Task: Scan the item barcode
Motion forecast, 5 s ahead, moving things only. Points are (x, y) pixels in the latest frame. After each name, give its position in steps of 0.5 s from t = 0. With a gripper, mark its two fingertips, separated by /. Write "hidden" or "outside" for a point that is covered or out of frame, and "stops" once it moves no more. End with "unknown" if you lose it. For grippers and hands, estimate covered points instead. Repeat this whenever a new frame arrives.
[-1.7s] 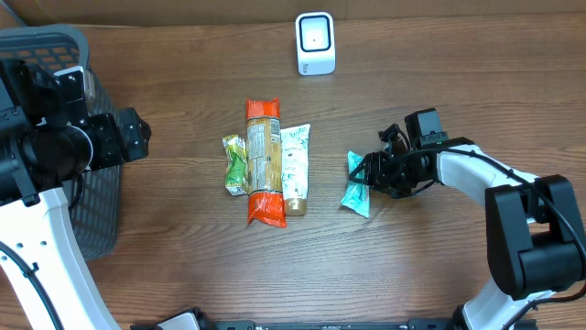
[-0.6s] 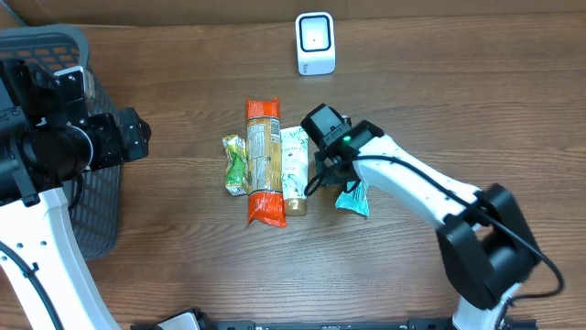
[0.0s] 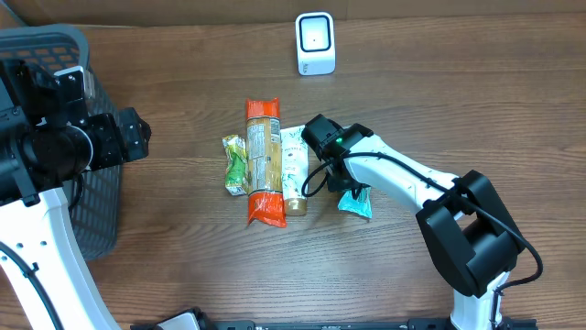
teal packet: (355, 188) (340, 186) (325, 185) (332, 185) (354, 186) (375, 187) (370, 193) (352, 190) (331, 185) (319, 181) (335, 184)
right gripper: (344, 185)/(357, 190) (334, 179)/(343, 183) (324, 173)/(328, 177) (327, 171)/(333, 176) (339, 172)/(352, 178) (351, 172)/(370, 180) (345, 191)/(368, 193) (333, 190)/(350, 192) (321, 183)/(331, 186) (315, 178)/(319, 182) (334, 180)/(343, 186)

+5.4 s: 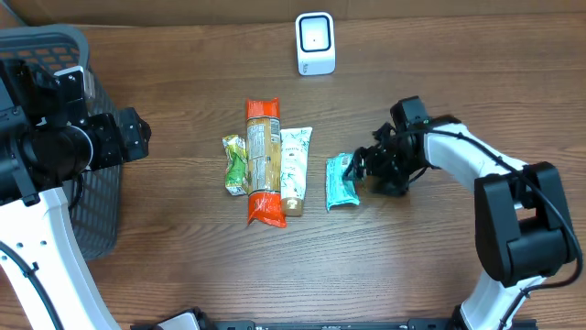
teal packet: (342, 182) (343, 182) (344, 182) (351, 179) (356, 179) (365, 179) (392, 191) stops
right gripper: (345, 176)/(374, 190) (349, 166)/(372, 174) (345, 161)/(365, 168) (335, 170)/(364, 182) (334, 171)/(367, 184) (332, 170)/(380, 184) (347, 173)/(407, 183) (383, 158)/(414, 168) (389, 163)/(412, 177) (392, 166)/(418, 182) (405, 176)/(424, 190)

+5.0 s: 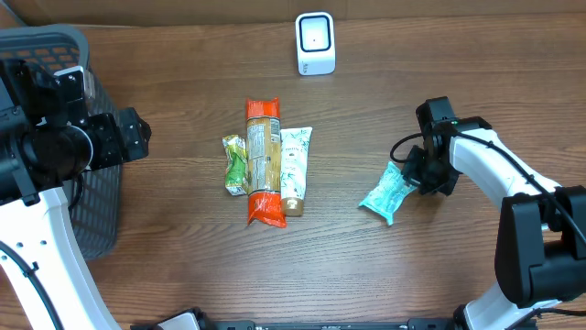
teal packet: (389, 192) (386, 194) (385, 195) (382, 188) (379, 181) (379, 181) (380, 181) (386, 180) (392, 183) stops
right gripper: (405, 176)/(424, 190) (408, 184)/(428, 197) (405, 187)/(424, 201) (395, 169)/(413, 182) (385, 150)/(403, 164) (385, 153)/(403, 166) (377, 161)/(400, 176) (368, 159)/(399, 177) (363, 149)/(402, 164) (369, 158)/(405, 179) (377, 172)/(407, 201)

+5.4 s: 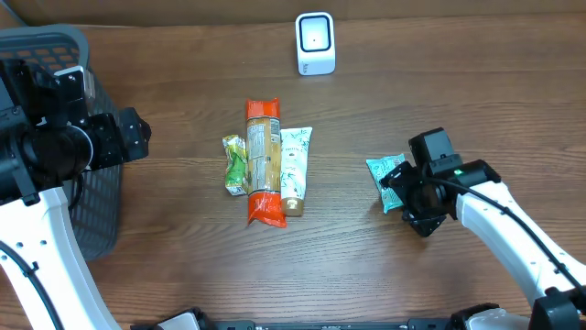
teal packet: (393, 183) (388, 174) (383, 165) (380, 160) (379, 161) (379, 162) (378, 163) (377, 164) (376, 164) (374, 152) (371, 138)
right gripper: (383, 183)/(408, 218) (394, 171)/(417, 202) (405, 158)/(425, 186) (409, 152)/(426, 175) (403, 155)/(414, 171) (396, 159)/(402, 168) (391, 162)/(394, 166) (389, 162)/(392, 166) (387, 163)/(390, 167) (385, 151)/(387, 154) (383, 135)/(385, 139)

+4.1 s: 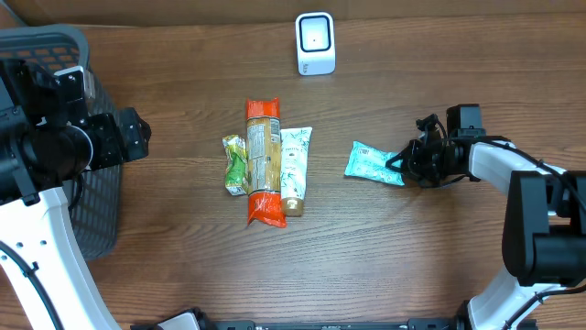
teal packet: (375, 164) (373, 150) (371, 135) (383, 90) hidden hidden hidden (322, 20) (322, 22) (321, 25) (320, 16)
right gripper: (386, 163)/(389, 167) (385, 148)/(387, 151) (383, 132)/(385, 136) (396, 88)/(397, 92) (360, 29)/(364, 30) (327, 6)/(333, 6) (324, 8)/(329, 8) (320, 10)/(325, 10) (319, 13)/(323, 13) (318, 16)/(322, 16) (317, 9)/(321, 9)

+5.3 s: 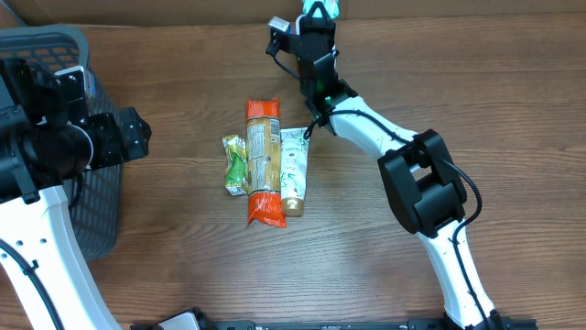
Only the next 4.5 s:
teal packet: (320, 9) (330, 34) (380, 31) (464, 125) (513, 149) stops
right gripper: (316, 3)/(320, 3) (326, 25)/(331, 27) (374, 16)/(379, 22) (480, 125)/(483, 129) (519, 139)/(531, 158) (504, 113)/(520, 149) (427, 105)/(449, 125) (357, 117)/(378, 134) (326, 140)/(343, 153) (296, 163)/(307, 173)

